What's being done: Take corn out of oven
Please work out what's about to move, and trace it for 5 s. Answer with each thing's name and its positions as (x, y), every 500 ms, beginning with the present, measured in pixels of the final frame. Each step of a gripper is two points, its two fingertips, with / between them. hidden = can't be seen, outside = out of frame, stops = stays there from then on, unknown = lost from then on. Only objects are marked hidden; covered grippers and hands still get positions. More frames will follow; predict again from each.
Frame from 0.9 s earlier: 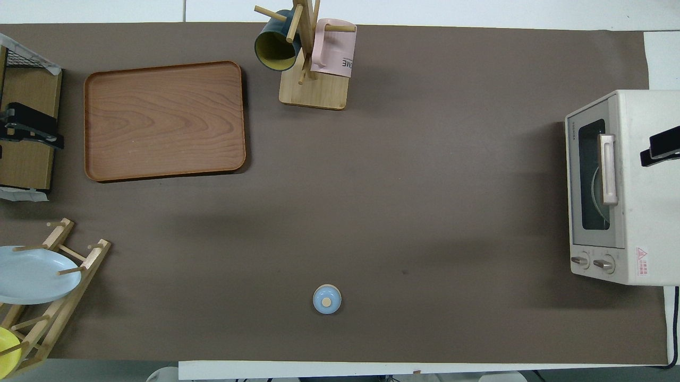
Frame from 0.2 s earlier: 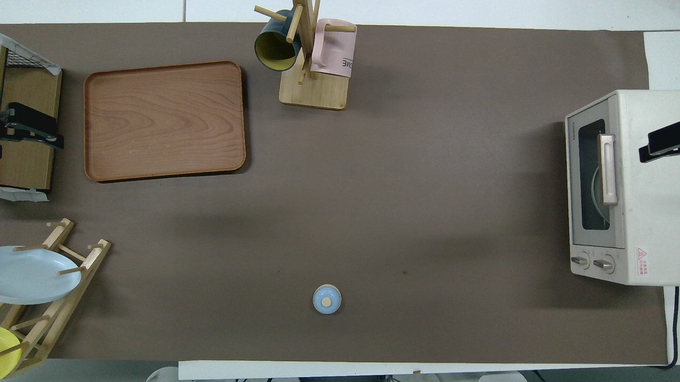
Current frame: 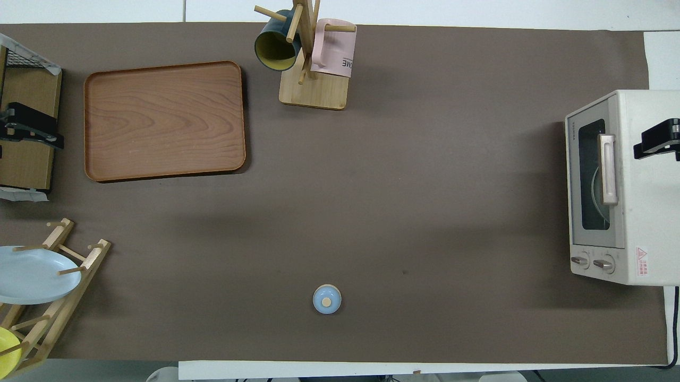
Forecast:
toaster oven door with glass window: (595, 172) (595, 172) (595, 172) (593, 172) (557, 176) (536, 180) stops
light green plate: (588, 191) (588, 191) (588, 191) (588, 191) hidden (588, 191) (588, 191) (588, 191) (564, 188) (497, 181) (393, 183)
yellow corn cob: hidden hidden hidden hidden (597, 195) (597, 195) (597, 195) hidden hidden (471, 177) (397, 184)
robot's right gripper: outside/(640, 152) (629, 154)/(628, 154) (613, 157)/(613, 157) (603, 162)/(603, 162) (532, 163)/(532, 163) (498, 156)/(497, 156) (534, 154)/(506, 151) (559, 174)/(531, 170) (555, 180)/(540, 179) (502, 169)/(501, 169) (337, 168)/(336, 168)

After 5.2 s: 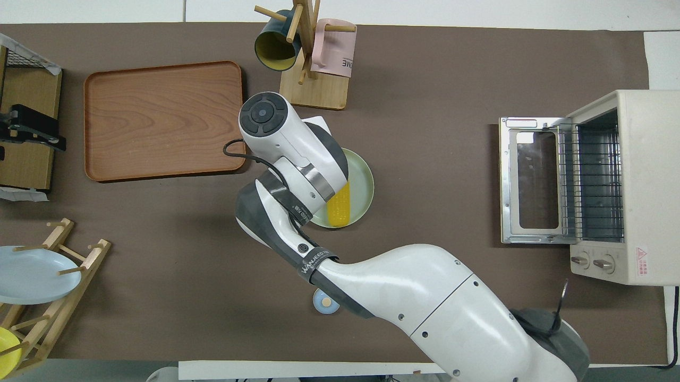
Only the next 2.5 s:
toaster oven door with glass window: (535, 180) (535, 180) (535, 180) (535, 180) (535, 180) (580, 174)
yellow corn cob: (338, 190) (334, 191) (334, 191) (309, 177) (239, 137) (178, 125)
robot's left gripper: (74, 153)/(19, 163) (137, 163)/(90, 169) (339, 187)/(302, 195) (347, 185)/(326, 189) (256, 136)/(234, 139) (187, 128)/(163, 129)
robot's right gripper: (306, 176)/(304, 176) (340, 145)/(319, 137) (456, 145)/(455, 145) (489, 172)/(489, 172) (502, 171)/(502, 171) (565, 156)/(564, 156)

